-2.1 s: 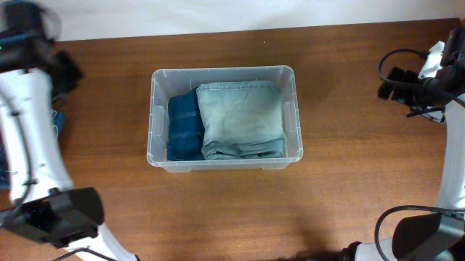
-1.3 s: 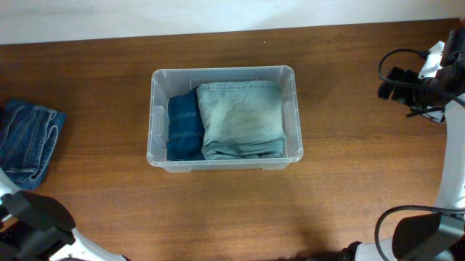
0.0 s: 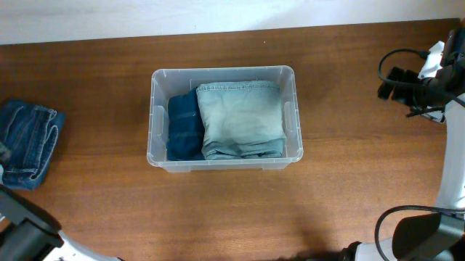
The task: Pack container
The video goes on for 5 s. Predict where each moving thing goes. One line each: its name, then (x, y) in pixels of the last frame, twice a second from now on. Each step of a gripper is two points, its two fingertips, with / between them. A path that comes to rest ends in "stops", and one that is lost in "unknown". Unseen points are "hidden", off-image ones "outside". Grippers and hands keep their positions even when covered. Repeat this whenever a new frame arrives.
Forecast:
folded blue jeans: (28, 144) (28, 144) (28, 145) (33, 144) (48, 140) (63, 138) stops
robot's left gripper: outside (1, 163)/(1, 163) (8, 166)/(8, 166) (20, 165)/(20, 165) (57, 156)/(57, 156) (70, 144)/(70, 144) (31, 147)/(43, 132) (17, 163)/(45, 136) (30, 176)/(53, 150) (33, 171)/(55, 147) (44, 158)/(50, 151)

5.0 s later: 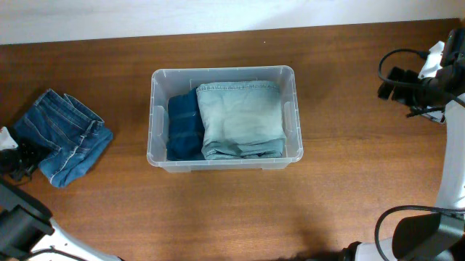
folded blue jeans: (63, 138) (61, 134) (60, 130) (63, 123) (95, 76) (134, 42) (204, 64) (211, 85) (205, 96) (200, 105) (194, 114)
robot's left gripper: (44, 158)/(50, 151) (47, 154)/(48, 153) (36, 137)/(38, 135) (39, 126)/(40, 123) (30, 92)/(32, 89) (129, 19)/(133, 18) (204, 54)/(208, 54) (200, 76)/(203, 75) (192, 94)/(196, 93) (183, 108)/(186, 107) (171, 118)/(175, 118)

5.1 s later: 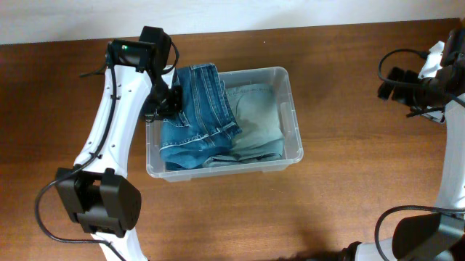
robot's left gripper: (166, 120)/(174, 119) (146, 107)/(176, 106) (167, 71)/(167, 71) (190, 90)/(190, 90) (191, 88)/(191, 88) (209, 77)/(209, 77) (217, 84)/(217, 84) (217, 82)/(217, 82) (206, 110)/(206, 110) (207, 111)/(207, 111) (110, 75)/(143, 67)

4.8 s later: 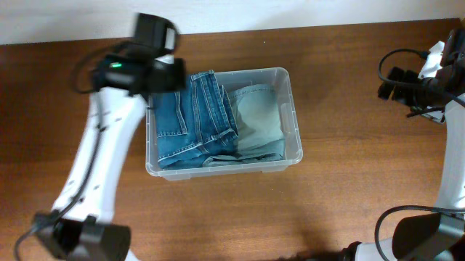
robot's left gripper: (164, 77)/(174, 76) (73, 83)/(113, 67) stops
robot's right gripper: (380, 91)/(416, 107) (380, 91)/(416, 107) (380, 91)/(416, 107) (342, 88)/(384, 94) (348, 137)/(398, 126) (350, 100)/(405, 87) (318, 31)/(370, 19) (370, 94)/(433, 82) (334, 141)/(380, 132) (331, 148)/(373, 142) (325, 152)/(365, 146)

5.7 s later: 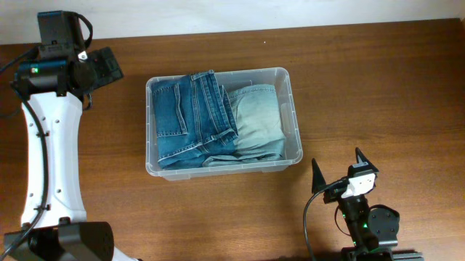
robot's left gripper: (70, 84)/(110, 68) (70, 84)/(110, 68) (70, 87)/(111, 71) (59, 119)/(105, 101) (82, 181)/(124, 162) (98, 176)/(135, 162) (106, 170)/(143, 162) (113, 173)/(150, 167) (111, 172)/(150, 168) stops

